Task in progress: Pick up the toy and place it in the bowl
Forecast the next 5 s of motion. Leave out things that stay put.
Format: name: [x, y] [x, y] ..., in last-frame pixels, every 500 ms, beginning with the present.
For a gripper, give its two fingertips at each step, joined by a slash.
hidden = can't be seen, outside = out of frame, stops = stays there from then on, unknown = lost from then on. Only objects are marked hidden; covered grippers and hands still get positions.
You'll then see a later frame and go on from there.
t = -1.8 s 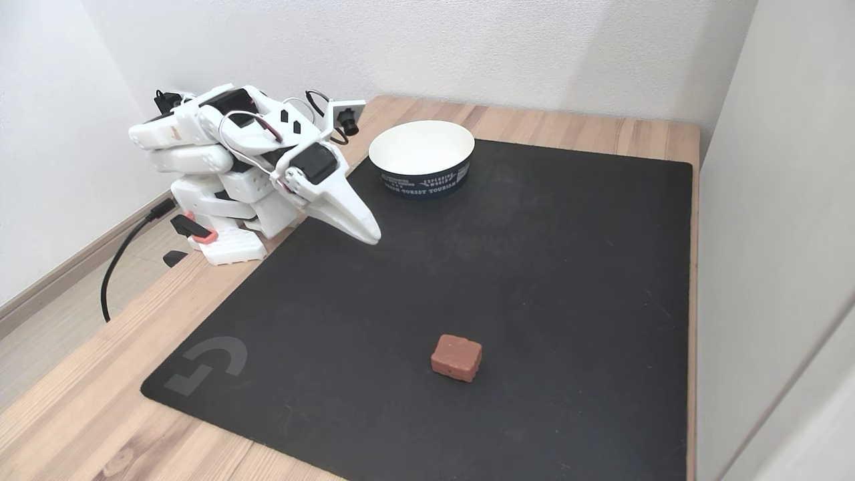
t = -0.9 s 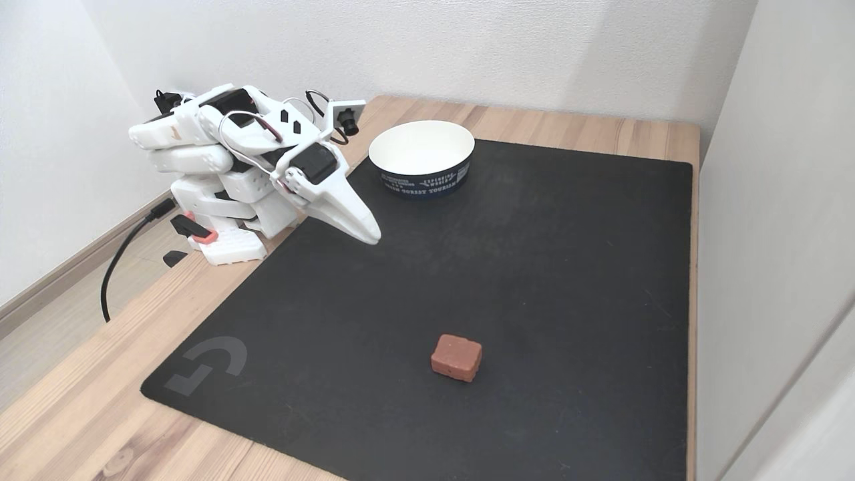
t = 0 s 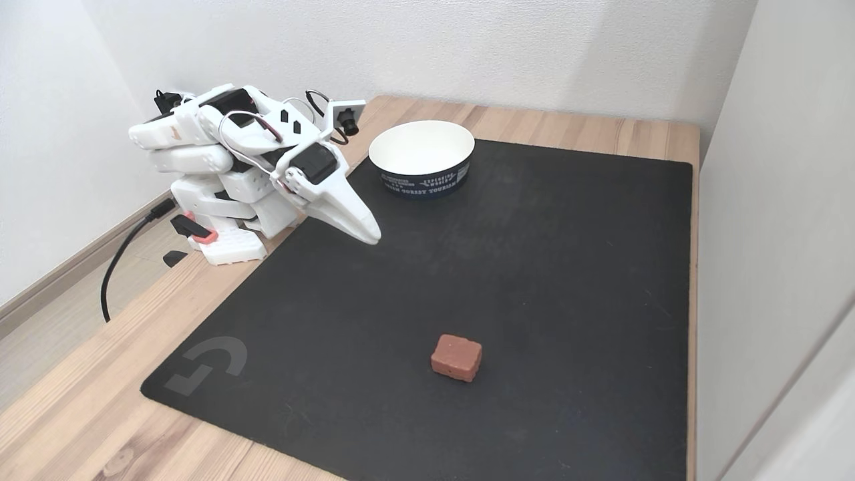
gripper: [377, 244]/[377, 244] [377, 244]/[377, 244] [377, 244]/[377, 244] [376, 245]/[376, 245] [360, 234]/[361, 233] [356, 228]/[356, 228] [399, 260]/[399, 260] [445, 321]/[445, 321] [467, 345]/[468, 346] [457, 347]/[457, 347] [458, 345]/[458, 346]

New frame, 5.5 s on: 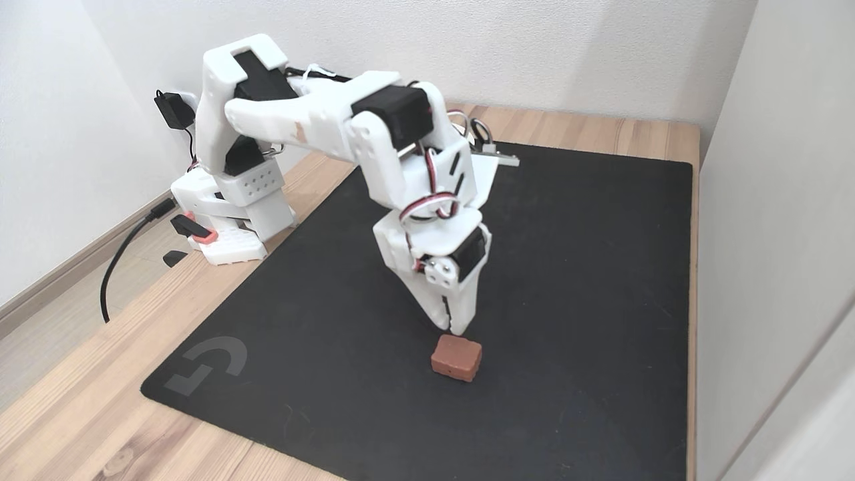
brown toy block: [457, 358] [457, 358] [457, 358] [457, 358] [457, 358] [454, 362] [461, 363] [517, 239] [466, 180] [415, 120] [403, 144]
gripper: [450, 330]/[450, 331] [429, 328]/[464, 343] [425, 331]/[461, 348] [428, 341]/[464, 359] [432, 359]/[467, 378] [437, 362]/[452, 370] [454, 358]/[467, 363] [517, 245]/[530, 246] [504, 126]/[513, 121] [415, 127]/[423, 122] [403, 149]/[413, 143]

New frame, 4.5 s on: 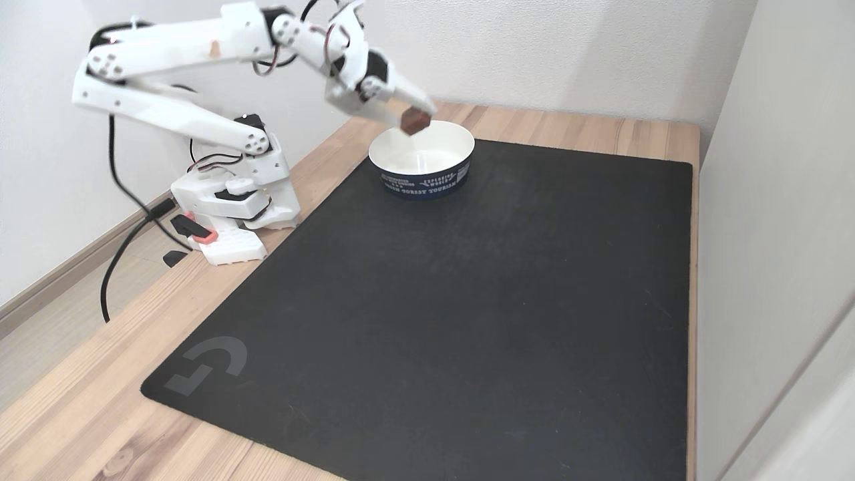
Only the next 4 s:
brown toy block: [415, 120] [403, 144] [432, 159] stops
gripper: [415, 127]/[423, 122] [403, 149]/[413, 143] [404, 149]/[419, 141] [415, 117]/[415, 117] [393, 214]/[393, 214] [380, 241]/[380, 240] stops

